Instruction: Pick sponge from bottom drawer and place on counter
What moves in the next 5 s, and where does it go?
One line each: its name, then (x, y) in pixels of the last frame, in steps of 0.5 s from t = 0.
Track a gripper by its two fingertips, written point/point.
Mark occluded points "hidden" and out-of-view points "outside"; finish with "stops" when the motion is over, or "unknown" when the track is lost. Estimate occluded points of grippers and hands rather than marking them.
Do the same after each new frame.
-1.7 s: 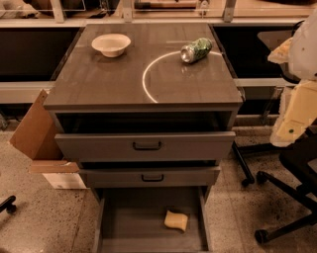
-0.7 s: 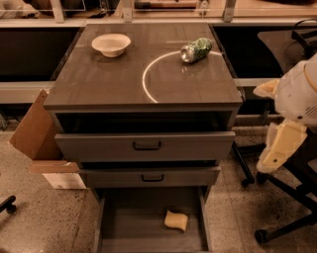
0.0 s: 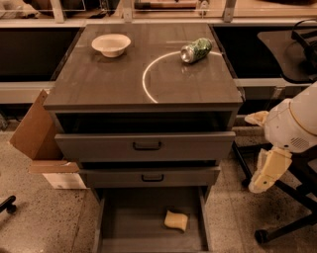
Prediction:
robot gripper: (246, 119)/(252, 190) (239, 131)/(244, 198) (232, 142)/(237, 207) (225, 153)/(230, 216) (216, 164)/(223, 228) (206, 176)/(216, 241) (201, 181)/(212, 246) (199, 182)/(208, 245) (192, 184)/(199, 244) (186, 190)/(192, 246) (182, 194)/(187, 247)

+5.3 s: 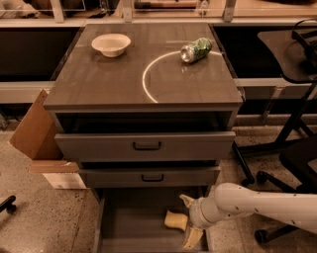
robot gripper: (180, 196)/(185, 248) (181, 200)/(185, 249) (182, 203)/(185, 251) (183, 203)/(183, 248) (182, 202)/(181, 244) (180, 201)/(179, 243) (177, 201)/(176, 241) (176, 203)/(174, 242) (175, 205)/(173, 241) (174, 208)/(172, 238) (173, 209)/(172, 234)

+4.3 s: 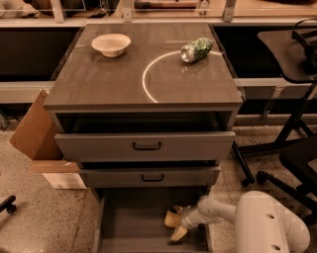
yellow sponge: (176, 220) (176, 220) (176, 220) (177, 218) (179, 215) (180, 214) (181, 211) (183, 210) (185, 207) (185, 204) (186, 202)
robot gripper: (174, 207)/(172, 240) (174, 209)/(172, 236) (173, 210)/(172, 232) (174, 209)/(174, 228) (176, 205)/(176, 225) (176, 203)/(178, 224) (176, 200)/(180, 222) (176, 198)/(183, 220) (177, 194)/(186, 218) (177, 192)/(186, 216) (177, 189)/(187, 214)

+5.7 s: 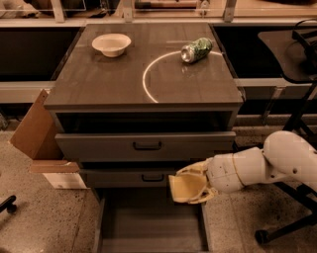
yellow sponge: (187, 188) (187, 180) (190, 160) (195, 135) (199, 94) (194, 89) (189, 77) (182, 73) (175, 70) (170, 65) (166, 67)
robot gripper: (177, 173)/(189, 202) (176, 164)/(187, 195) (181, 144)/(188, 176) (189, 119)/(191, 152) (195, 77)/(191, 111) (190, 72)/(186, 105) (185, 60)/(182, 93) (178, 57)/(174, 88) (171, 56)/(167, 84) (168, 51)/(162, 78) (168, 46)/(159, 78)

